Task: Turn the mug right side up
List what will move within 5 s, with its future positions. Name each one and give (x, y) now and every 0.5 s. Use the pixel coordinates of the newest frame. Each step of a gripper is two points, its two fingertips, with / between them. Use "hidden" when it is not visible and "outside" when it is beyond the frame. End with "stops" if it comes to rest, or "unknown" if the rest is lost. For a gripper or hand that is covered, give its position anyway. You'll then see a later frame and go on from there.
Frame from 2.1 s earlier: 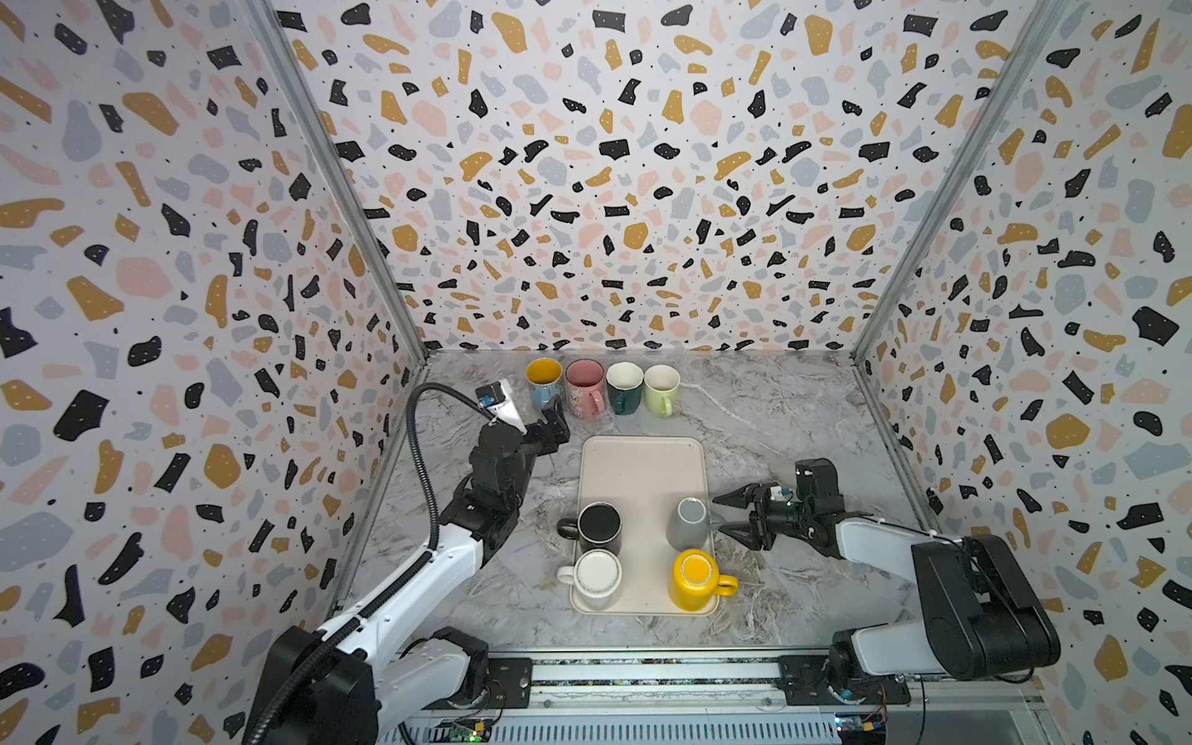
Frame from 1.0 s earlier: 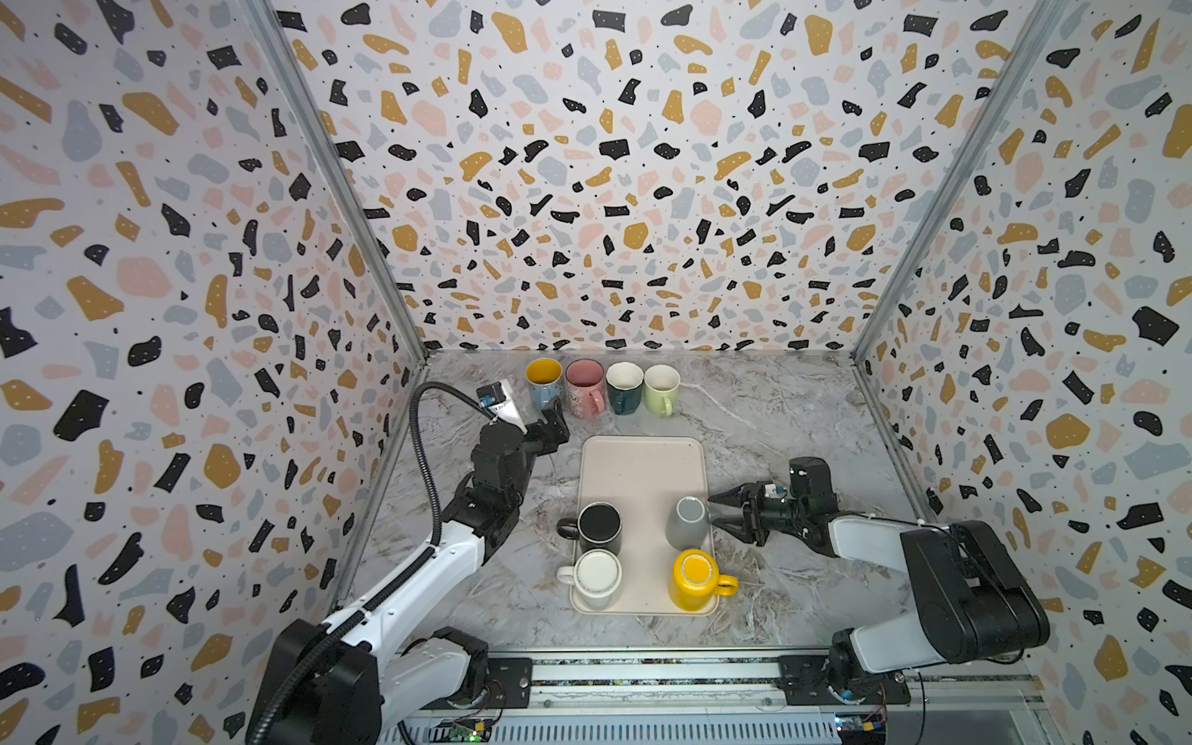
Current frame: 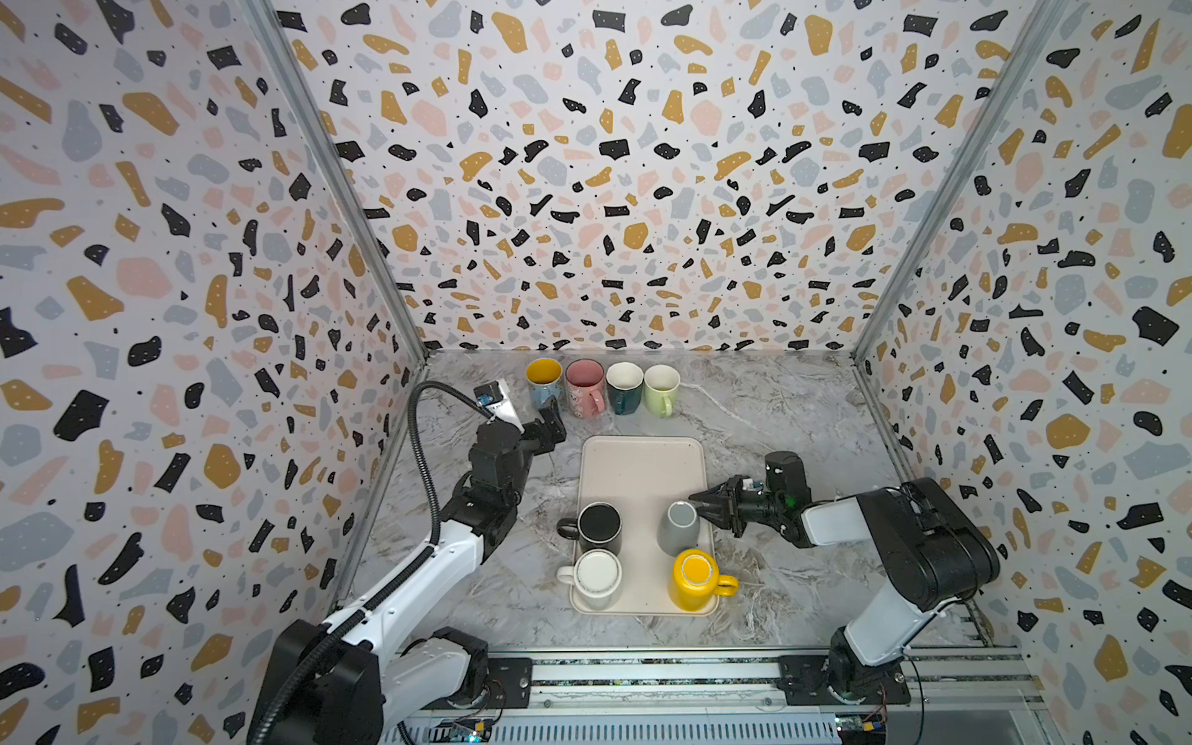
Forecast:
grey mug: (680, 527) (677, 501) (675, 475) (672, 449) (670, 454) (667, 458) (686, 446) (686, 435) (681, 429) stops
robot's left gripper: (511, 410)/(552, 399) (511, 411)/(552, 400) (511, 411)/(552, 400) (513, 410)/(553, 400) (526, 410)/(562, 402) (562, 394)/(594, 396) (603, 394)/(632, 408) (637, 411)/(660, 436) (643, 421)/(663, 450) (648, 425)/(664, 451) (655, 437)/(662, 447)
robot's right gripper: (690, 498)/(692, 509) (680, 479)/(680, 482) (671, 441)/(672, 443) (656, 421)/(657, 421) (655, 433)/(657, 432) (649, 452)/(651, 450) (654, 468)/(656, 466) (654, 450)/(656, 447) (650, 446)/(652, 444) stops

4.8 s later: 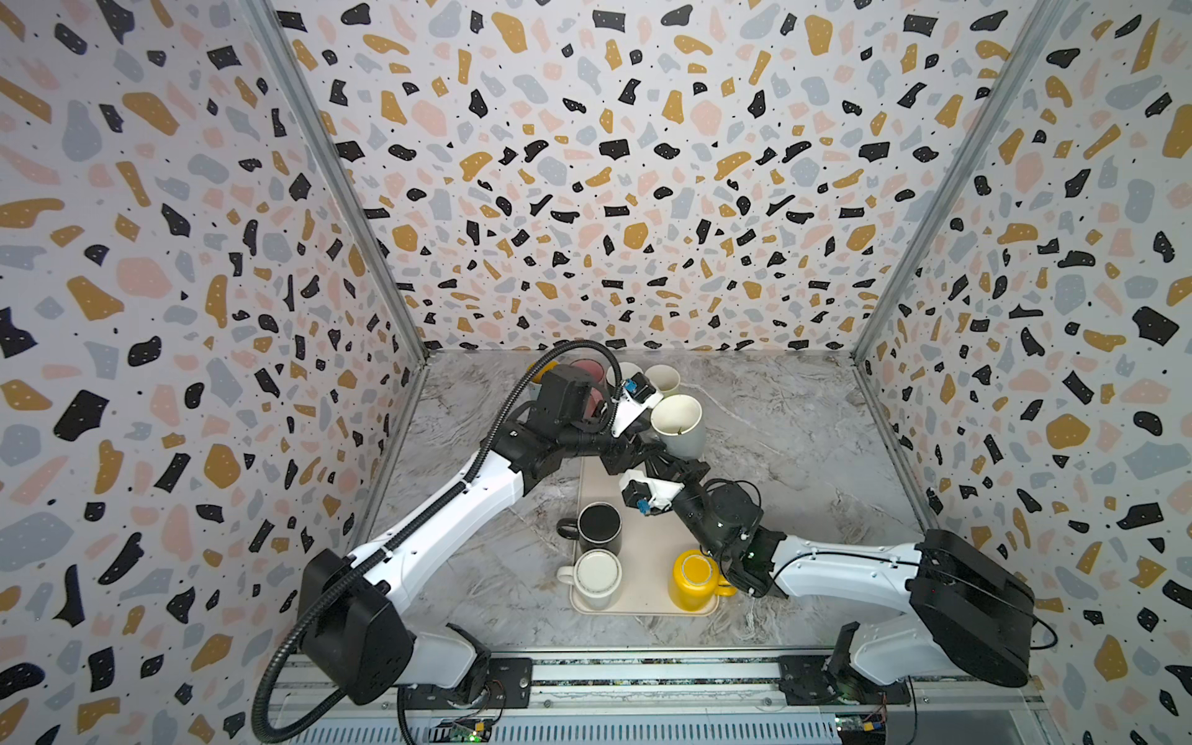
grey mug: (678, 427) (680, 427) (672, 424) (663, 416) (676, 411) (699, 406) (701, 400) stops
robot's left gripper: (652, 430)/(663, 449) (658, 442)/(660, 445) (657, 435)/(659, 437) (646, 434)/(648, 436) (662, 426)/(665, 427) (688, 419)/(692, 420) (690, 415)/(693, 416) (694, 405)/(697, 406) stops
robot's right gripper: (643, 447)/(645, 445) (646, 447)/(648, 445) (646, 454)/(653, 444) (664, 440)/(681, 426) (733, 416)/(760, 407) (747, 421)/(774, 413) (753, 424)/(780, 417) (755, 428)/(783, 421) stops

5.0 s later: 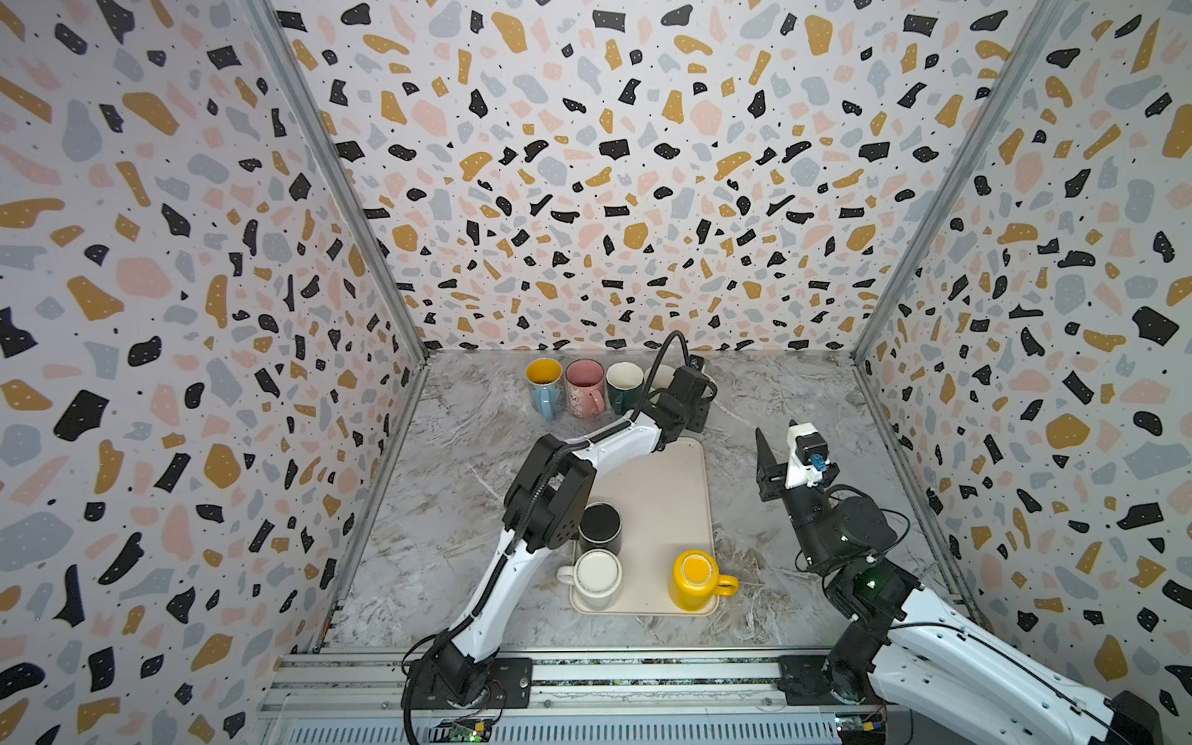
robot's left gripper: (687, 402)/(699, 406) (686, 399)/(699, 403) (630, 430)/(654, 438) (538, 433)/(558, 420) (553, 480)/(559, 457) (547, 504)/(550, 478) (547, 522)/(550, 495) (557, 529)/(561, 502) (567, 531)/(571, 505) (571, 530)/(575, 510) (578, 513)/(579, 506)
robot's right gripper: (758, 429)/(789, 423) (751, 431)/(782, 424) (716, 413)/(747, 403) (685, 393)/(715, 387) (692, 407)/(721, 402) (693, 411)/(721, 407) (687, 419)/(715, 415) stops

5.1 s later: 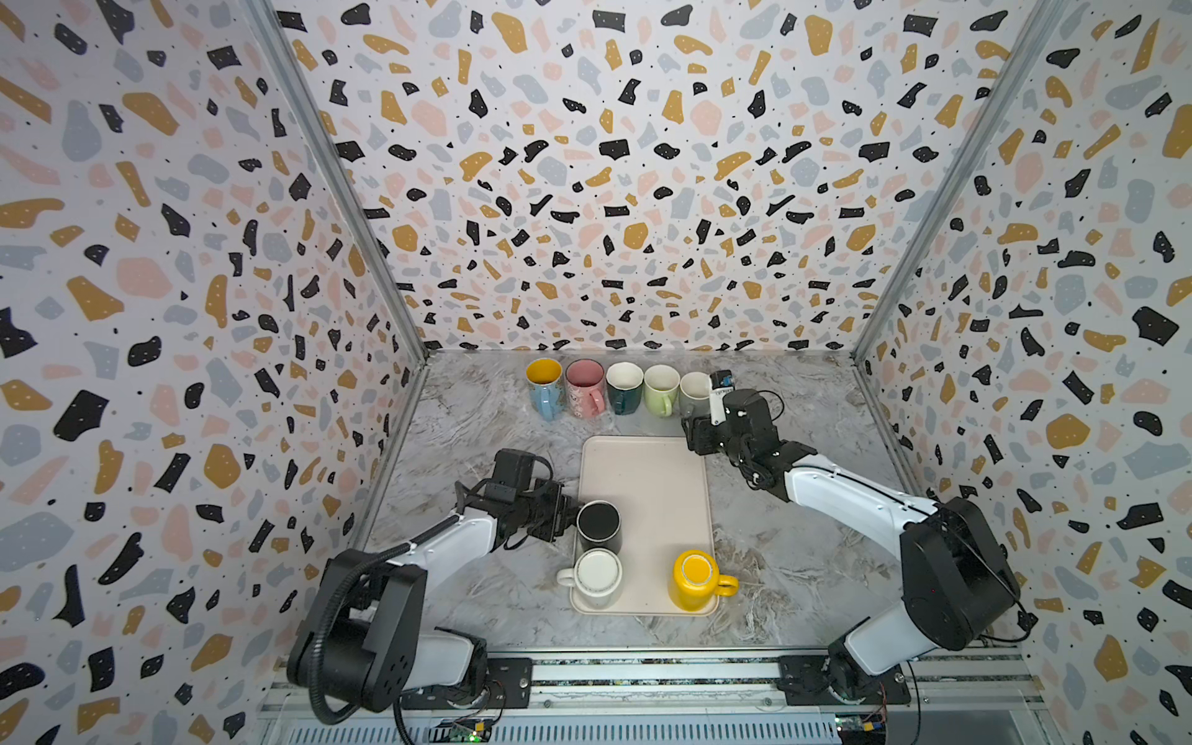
black mug: (596, 527) (604, 490) (597, 465) (598, 455) (599, 448) (609, 466) (616, 452) (624, 442) stops
robot's left gripper: (580, 509)/(581, 503) (591, 470)/(592, 464) (582, 442)/(585, 438) (596, 442)/(602, 442) (616, 442)/(623, 443) (635, 460)/(640, 462) (645, 449)/(649, 451) (652, 440)/(657, 443) (662, 445)/(666, 447) stops
robot's right gripper: (684, 421)/(711, 417) (686, 422)/(713, 419) (686, 423)/(713, 419) (693, 410)/(714, 406) (690, 418)/(705, 411) (695, 410)/(709, 401) (686, 384)/(697, 370) (673, 418)/(680, 406) (657, 438)/(663, 428) (654, 445)/(659, 441) (655, 449)/(656, 449)

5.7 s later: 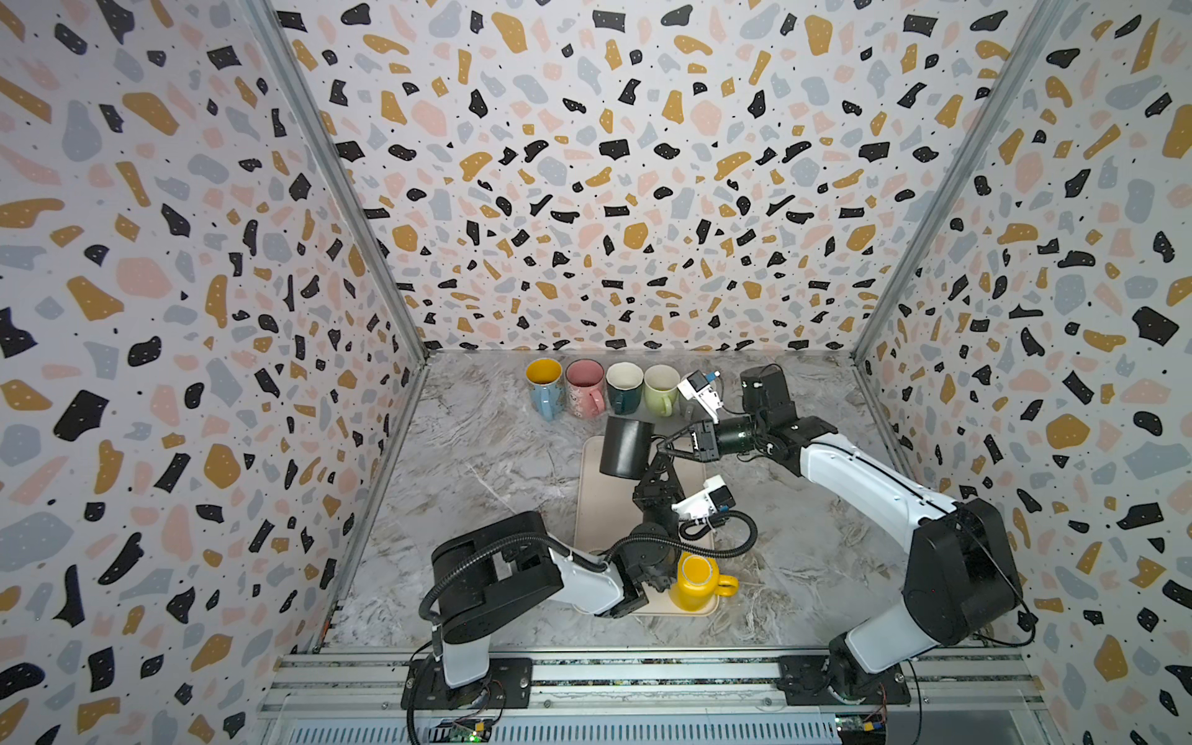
black mug: (628, 449) (628, 449) (628, 448) (629, 445) (631, 443) (648, 435) (675, 421) (695, 412) (724, 416) (746, 422) (744, 420)
robot's left gripper: (666, 453)/(668, 456) (665, 453)/(667, 456) (661, 449)/(668, 459) (659, 447)/(669, 460) (656, 445)/(669, 459) (658, 445)/(671, 460) (649, 436)/(667, 450) (618, 419)/(648, 430) (517, 363)/(563, 358) (509, 366)/(547, 360) (519, 386)/(547, 378)
robot's right gripper: (656, 450)/(658, 450) (657, 450)/(658, 449) (656, 448)/(658, 447) (657, 444)/(658, 443) (660, 444)/(662, 443) (665, 441)/(666, 441) (695, 422)/(697, 423) (714, 414)/(717, 415) (737, 419)/(742, 419) (755, 426)/(762, 427) (748, 430)/(754, 430)

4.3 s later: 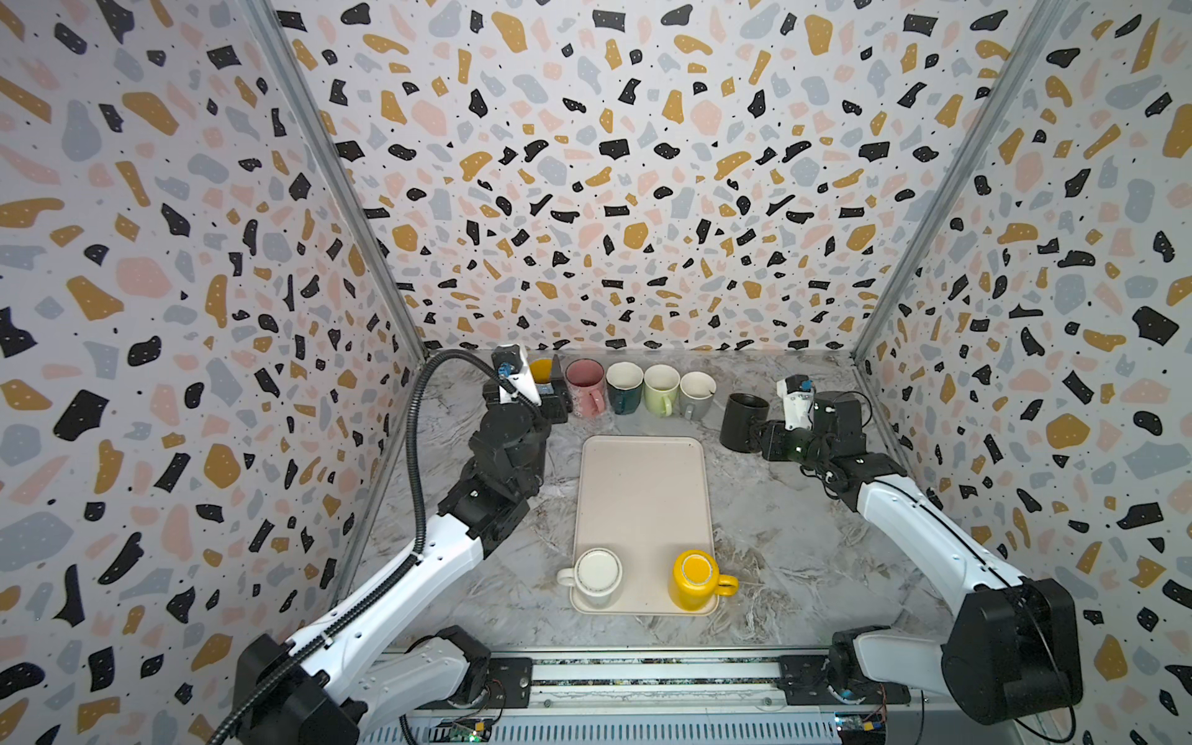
robot's left gripper: (513, 364)/(555, 359) (518, 380)/(549, 373) (525, 388)/(552, 381) (524, 389)/(551, 382) (522, 392)/(550, 385) (519, 393)/(548, 385) (519, 395)/(547, 387) stops
robot's right gripper: (751, 429)/(757, 429) (750, 428)/(756, 428) (742, 426)/(748, 426) (737, 423)/(743, 423) stops

